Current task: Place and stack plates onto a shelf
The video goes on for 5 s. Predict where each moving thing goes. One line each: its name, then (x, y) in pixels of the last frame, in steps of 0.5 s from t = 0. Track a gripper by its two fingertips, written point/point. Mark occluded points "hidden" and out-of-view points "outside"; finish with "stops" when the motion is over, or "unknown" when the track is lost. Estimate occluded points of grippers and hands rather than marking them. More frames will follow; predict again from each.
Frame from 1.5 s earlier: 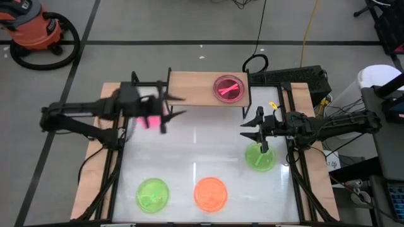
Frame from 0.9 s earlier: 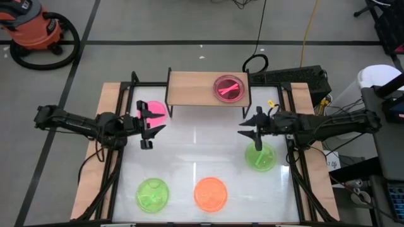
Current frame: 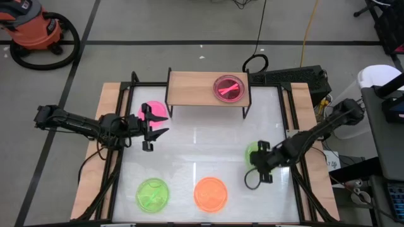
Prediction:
green plastic plate: (261, 156) (260, 156) (260, 156) (256, 153) (248, 150) (235, 141) (217, 109) (194, 89) stops
robot's right gripper: (255, 168)/(255, 162) (257, 174)/(258, 168) (258, 170)/(258, 168) (259, 167)/(259, 167) (253, 167)/(253, 167) (245, 152)/(245, 152) (224, 119)/(224, 119) (197, 94)/(197, 94) (191, 100)/(191, 100) (191, 100)/(191, 95) (205, 105)/(204, 98)

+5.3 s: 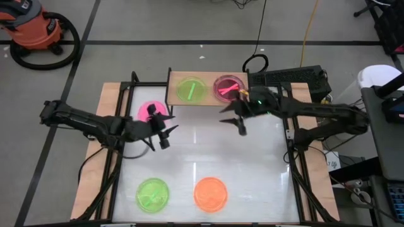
robot's left gripper: (175, 117)/(179, 125) (165, 123)/(168, 131) (161, 123)/(164, 129) (158, 124)/(161, 130) (160, 121)/(163, 127) (158, 122)/(161, 128) (155, 120)/(158, 127) (154, 118)/(157, 123) (155, 120)/(156, 122) (160, 121)/(160, 121) (152, 118)/(155, 124)
robot's right gripper: (220, 120)/(219, 113) (232, 131)/(232, 124) (233, 131)/(233, 124) (232, 132)/(232, 124) (232, 132)/(232, 125) (232, 130)/(232, 123) stops

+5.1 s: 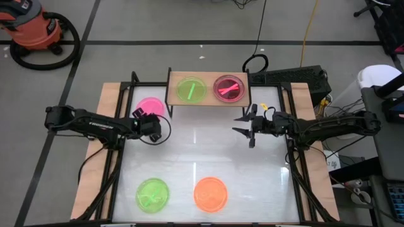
pink plastic plate: (150, 110) (150, 112) (150, 113) (156, 118) (166, 118) (181, 97) (190, 85) stops
robot's left gripper: (152, 117)/(156, 123) (150, 117)/(155, 122) (157, 124)/(157, 124) (161, 128)/(161, 128) (169, 135)/(169, 135) (188, 107)/(188, 107) (191, 95)/(191, 98) (190, 93)/(192, 100) (180, 111)/(182, 118) stops
robot's right gripper: (232, 128)/(233, 121) (232, 127)/(233, 120) (232, 127)/(233, 120) (232, 128)/(233, 121) (232, 128)/(233, 121) (232, 127)/(233, 120) (232, 127)/(233, 120) (232, 129)/(233, 122) (232, 158)/(230, 150) (226, 173)/(225, 167) (215, 183)/(213, 177)

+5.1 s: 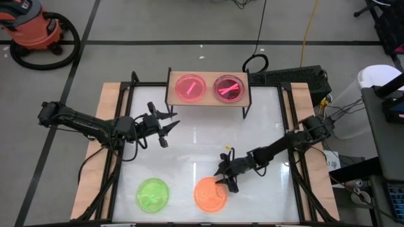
orange plastic plate: (210, 194) (210, 194) (210, 193) (212, 192) (215, 195) (210, 180) (201, 142) (193, 97) (191, 84) (191, 88) (191, 88)
robot's left gripper: (177, 113)/(180, 120) (178, 116)/(181, 123) (178, 115)/(181, 122) (178, 116)/(181, 123) (178, 116)/(181, 123) (178, 116)/(181, 123) (178, 116)/(181, 123) (178, 112)/(180, 119) (178, 111)/(180, 118) (178, 112)/(181, 119) (180, 140)/(180, 147)
robot's right gripper: (215, 182)/(214, 176) (214, 179)/(214, 173) (214, 180)/(214, 174) (215, 178)/(215, 176) (214, 179)/(214, 179) (211, 172)/(211, 172) (205, 131)/(205, 131) (205, 77)/(205, 77) (200, 73)/(200, 73) (199, 74)/(202, 71) (213, 101)/(214, 94)

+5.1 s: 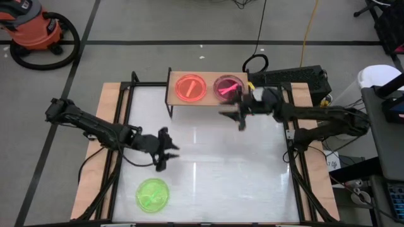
green plastic plate: (152, 195) (152, 195) (152, 195) (152, 195) (153, 193) (155, 193) (156, 194) (156, 194) (157, 198) (165, 187) (184, 134)
robot's left gripper: (180, 148)/(179, 155) (171, 158)/(171, 165) (160, 161)/(160, 167) (154, 174)/(154, 178) (153, 179)/(153, 184) (154, 179)/(154, 184) (157, 177)/(157, 181) (157, 175)/(157, 180) (157, 179)/(157, 180) (162, 183)/(162, 183) (182, 111)/(182, 111)
robot's right gripper: (218, 110)/(218, 103) (234, 129)/(233, 121) (241, 128)/(240, 120) (240, 128)/(239, 121) (240, 128)/(239, 121) (240, 128)/(239, 121) stops

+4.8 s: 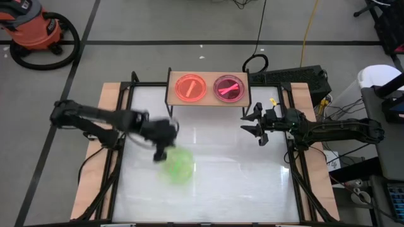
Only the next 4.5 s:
green plastic plate: (177, 165) (194, 86) (193, 87) stops
robot's left gripper: (175, 149)/(175, 149) (183, 76)/(183, 76) (182, 73)/(183, 73) (173, 66)/(176, 71) (155, 91)/(155, 93) (149, 111)/(149, 111) (154, 119)/(154, 119) (157, 122)/(157, 122) stops
robot's right gripper: (241, 125)/(240, 118) (241, 125)/(240, 118) (241, 125)/(240, 118) (243, 129)/(241, 121) (252, 121)/(253, 116) (253, 119)/(253, 119) (252, 123)/(252, 123) stops

